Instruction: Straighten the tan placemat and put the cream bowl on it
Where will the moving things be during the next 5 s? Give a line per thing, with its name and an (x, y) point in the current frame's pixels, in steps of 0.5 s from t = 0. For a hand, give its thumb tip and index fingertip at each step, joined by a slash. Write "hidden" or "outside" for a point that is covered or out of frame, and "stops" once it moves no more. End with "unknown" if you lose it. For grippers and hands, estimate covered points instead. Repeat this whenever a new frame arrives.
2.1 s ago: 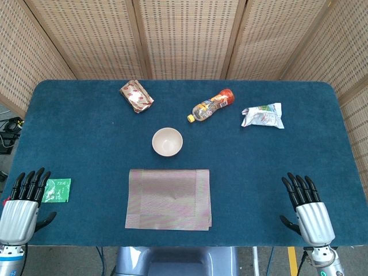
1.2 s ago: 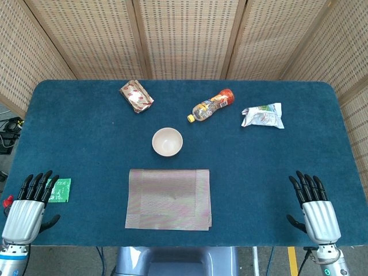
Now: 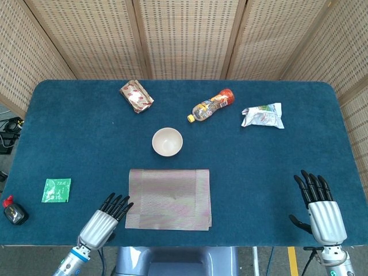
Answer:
tan placemat: (169, 199) (169, 199) (169, 199) (172, 195) (173, 195) (173, 195) (173, 195) (173, 195) (172, 194) (172, 184) (170, 176)
left robot hand: (114, 235)/(133, 203) (119, 232)/(138, 201) (125, 229)/(144, 201) (129, 227)/(146, 202) (131, 225)/(144, 206) (132, 224)/(143, 207) (134, 221)/(141, 208) (135, 218)/(140, 206) (135, 201)/(140, 189) (134, 159)/(138, 145) (129, 134)/(131, 112)

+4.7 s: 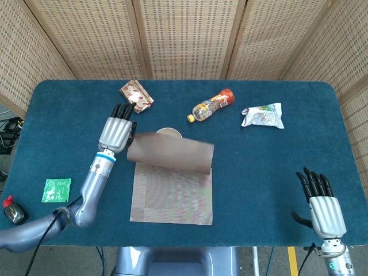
tan placemat: (171, 178) (169, 175) (168, 173) stops
left robot hand: (133, 138)/(136, 124) (126, 131)/(129, 103) (112, 136)/(114, 100) (88, 168)/(88, 130) (67, 200)/(64, 162) (54, 209)/(47, 171) (52, 208)/(46, 171) stops
right robot hand: (292, 213)/(297, 172) (291, 211)/(295, 171) (288, 212)/(291, 172) (284, 214)/(285, 175) (274, 217)/(272, 178) (248, 221)/(240, 185) (224, 225)/(212, 190) (214, 226)/(200, 192) (208, 224)/(195, 190) (201, 214)/(191, 190) (203, 213)/(196, 197)

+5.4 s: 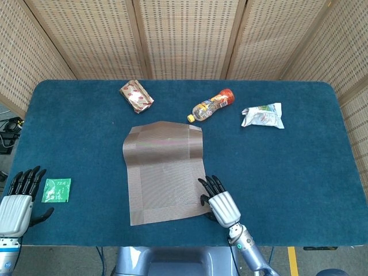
tan placemat: (166, 172) (166, 172) (173, 176) (187, 178) (210, 176) (228, 175) (234, 175) stops
left robot hand: (53, 208)/(45, 170) (54, 208)/(47, 170) (55, 208)/(48, 170) (56, 209)/(49, 170) (55, 208)/(48, 170) (55, 207)/(47, 169) (56, 207)/(49, 169) (65, 200)/(60, 162) (94, 187)/(100, 150) (132, 181)/(149, 148) (151, 181)/(173, 153)
right robot hand: (205, 214)/(202, 204) (206, 213)/(204, 206) (218, 214)/(216, 207) (243, 201)/(242, 196) (269, 180)/(269, 172) (287, 168)/(285, 157) (296, 171)/(296, 146) (299, 183)/(304, 146) (298, 194)/(307, 157) (298, 195)/(308, 158) (301, 194)/(313, 156)

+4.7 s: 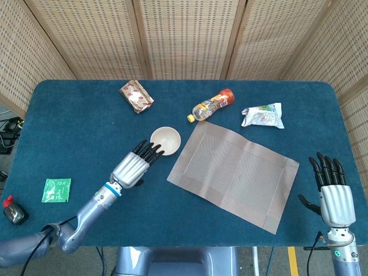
tan placemat: (234, 175) (234, 175) (234, 175) (234, 175) (236, 176) (237, 176) (237, 176) (233, 177) (223, 180) (212, 185) (205, 190)
cream bowl: (165, 141) (165, 141) (167, 142) (166, 142) (165, 142) (165, 142) (165, 142) (165, 142) (163, 143) (158, 146) (152, 151)
left robot hand: (143, 181)/(164, 151) (157, 181)/(179, 154) (168, 179)/(189, 156) (172, 180)/(192, 157) (178, 182)/(197, 162) (181, 183)/(194, 169) (181, 182)/(189, 171) (175, 185)/(183, 175) (164, 194)/(172, 184) (154, 203)/(161, 193) (146, 211)/(154, 201)
right robot hand: (299, 195)/(310, 158) (302, 193)/(315, 155) (306, 191)/(321, 153) (307, 190)/(323, 153) (307, 191)/(323, 153) (305, 192)/(322, 153) (304, 192)/(320, 154) (302, 194)/(318, 155) (300, 196)/(315, 158) (299, 199)/(313, 161) (299, 200)/(314, 162)

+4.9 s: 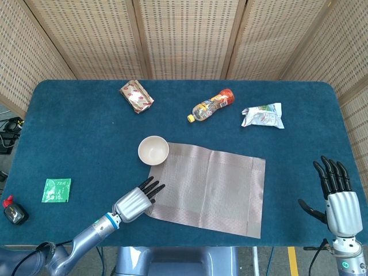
tan placemat: (206, 189) (200, 193) (195, 196) (196, 199) (196, 202) stops
cream bowl: (154, 151) (147, 154) (141, 158) (138, 166) (136, 173) (136, 175) stops
left robot hand: (148, 210)/(155, 201) (140, 214)/(147, 204) (136, 219)/(144, 210) (139, 227)/(148, 219) (142, 235)/(151, 227) (142, 237)/(157, 225) (131, 234)/(157, 214) (116, 214)/(138, 190) (120, 188)/(134, 169) (126, 185)/(137, 168) (124, 190)/(135, 175)
right robot hand: (299, 200)/(314, 162) (298, 202)/(313, 164) (297, 202)/(311, 165) (297, 202)/(311, 165) (297, 202)/(312, 164) (297, 203)/(311, 165) (295, 204)/(308, 167) (292, 206)/(304, 168) stops

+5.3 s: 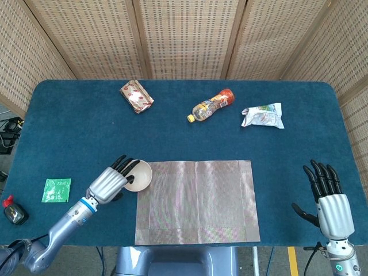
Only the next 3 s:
cream bowl: (136, 175) (136, 175) (139, 176) (149, 178) (178, 191) (186, 191) (183, 189)
left robot hand: (122, 194)/(132, 181) (128, 193)/(137, 182) (133, 192)/(139, 185) (142, 196)/(148, 187) (171, 208)/(178, 199) (175, 209)/(187, 197) (166, 207)/(182, 191)

